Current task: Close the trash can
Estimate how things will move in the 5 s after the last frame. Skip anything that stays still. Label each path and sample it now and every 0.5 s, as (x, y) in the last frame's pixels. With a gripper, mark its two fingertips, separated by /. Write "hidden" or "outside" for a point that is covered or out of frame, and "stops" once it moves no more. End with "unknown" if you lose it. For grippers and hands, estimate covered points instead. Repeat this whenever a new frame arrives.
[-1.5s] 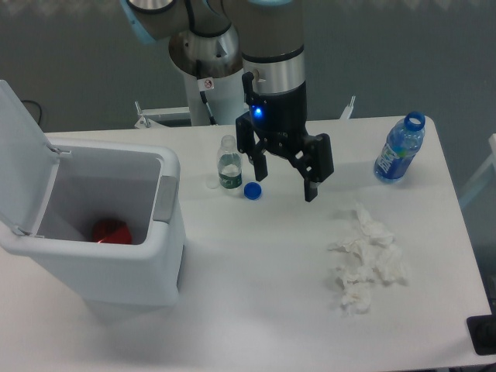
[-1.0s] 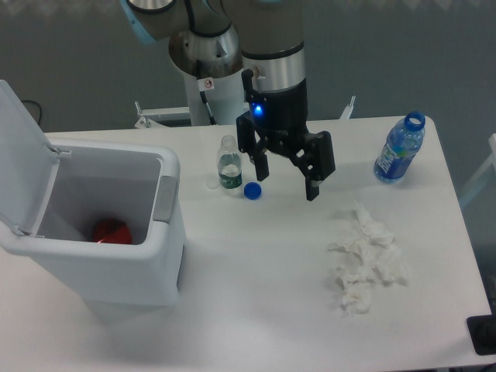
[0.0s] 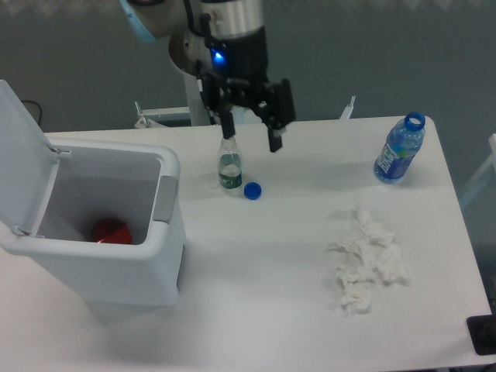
white trash can lid: (15, 159) (15, 159) (15, 159) (15, 159) (15, 159) (15, 159) (15, 159) (18, 159) (21, 159) (32, 161) (51, 167)
gripper: (273, 146)/(232, 134) (216, 129)/(171, 120) (154, 100)/(112, 87) (88, 76)/(45, 54) (45, 76)/(5, 48) outside outside outside outside (16, 123)/outside (48, 134)/(7, 115)

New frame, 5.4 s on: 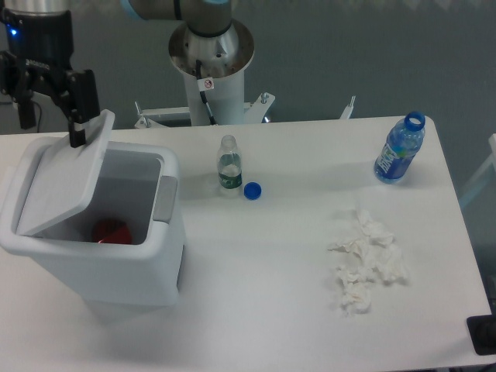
white trash can lid: (64, 175) (71, 181) (77, 185) (80, 189) (84, 192) (84, 194) (87, 195) stops
gripper: (78, 143)/(33, 126) (95, 153)/(48, 137) (112, 163)/(65, 147) (127, 179)/(82, 164) (147, 188)/(101, 173) (149, 189)/(103, 175) (160, 194)/(113, 181) (165, 200)/(118, 186) (178, 204)/(129, 192) (181, 198)/(131, 186) (241, 182)/(187, 176)

